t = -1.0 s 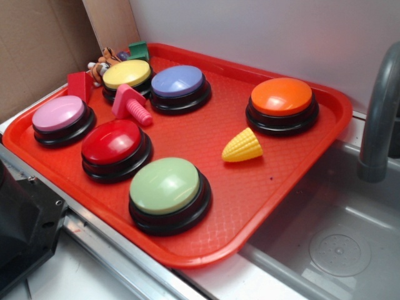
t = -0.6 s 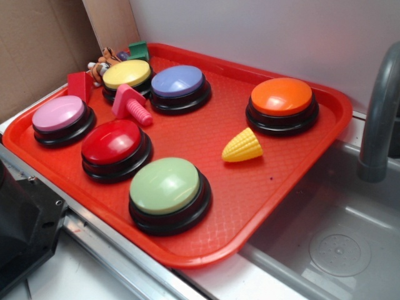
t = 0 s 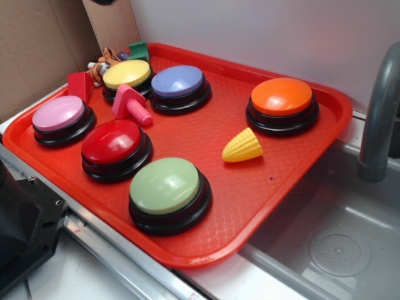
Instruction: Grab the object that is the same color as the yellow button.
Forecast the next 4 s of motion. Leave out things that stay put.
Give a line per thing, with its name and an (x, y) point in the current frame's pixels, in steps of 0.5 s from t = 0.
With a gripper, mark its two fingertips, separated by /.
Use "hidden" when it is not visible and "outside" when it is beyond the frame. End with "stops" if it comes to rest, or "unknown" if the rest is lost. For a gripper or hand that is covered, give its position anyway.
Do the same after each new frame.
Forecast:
yellow toy corn: (243, 146) (243, 146) (243, 146) (243, 146) (243, 146) (243, 147) (241, 146) (224, 113) (162, 44)
robot's right gripper: outside (188, 7)/(213, 32) (226, 56)/(251, 82) (240, 109)/(264, 136) (237, 132)/(261, 160) (231, 149)/(255, 177) (241, 148)/(260, 167) (228, 122)/(250, 139) (159, 47)/(185, 57)

